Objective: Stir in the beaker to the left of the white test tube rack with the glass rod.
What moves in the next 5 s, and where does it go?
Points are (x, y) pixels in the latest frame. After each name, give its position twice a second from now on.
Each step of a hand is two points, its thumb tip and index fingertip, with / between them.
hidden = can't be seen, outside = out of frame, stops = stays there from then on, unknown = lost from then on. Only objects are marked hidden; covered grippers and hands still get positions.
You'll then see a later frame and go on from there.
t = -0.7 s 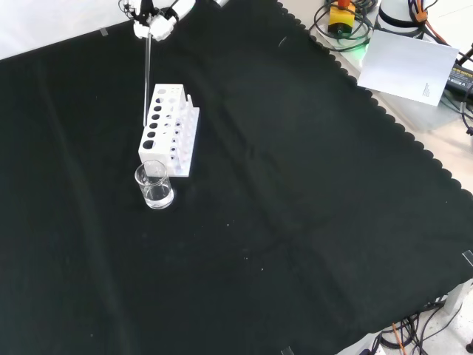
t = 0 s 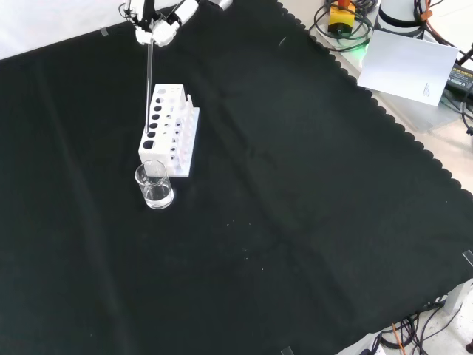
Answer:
glass rod: (149, 76) (148, 90) (146, 103) (144, 117) (143, 121) (142, 129) (143, 134) (145, 137) (147, 140) (157, 150) (144, 157)
robot hand: (157, 38)/(146, 38) (154, 52)/(144, 52) (151, 65)/(141, 66) (148, 78)/(138, 79) (146, 83)/(136, 85) (144, 91)/(134, 94) (143, 97)/(134, 101) (144, 101)/(134, 104) (144, 104)/(135, 108) (157, 119)/(149, 124) (141, 121)/(132, 126)

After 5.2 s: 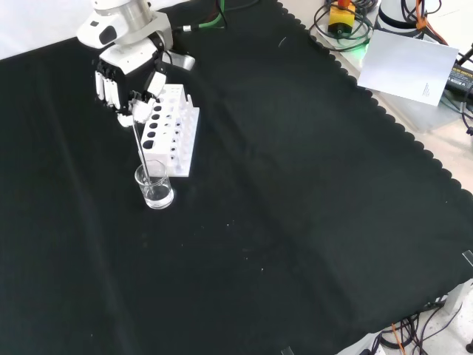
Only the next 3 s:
glass rod: (141, 150) (150, 143) (150, 156) (139, 157) (141, 152) (152, 158) (142, 159)
robot hand: (138, 116)/(129, 121) (146, 106)/(137, 111) (148, 123)/(139, 128) (136, 126)/(127, 132) (138, 119)/(129, 124) (149, 127)/(140, 132) (139, 129)/(131, 134)

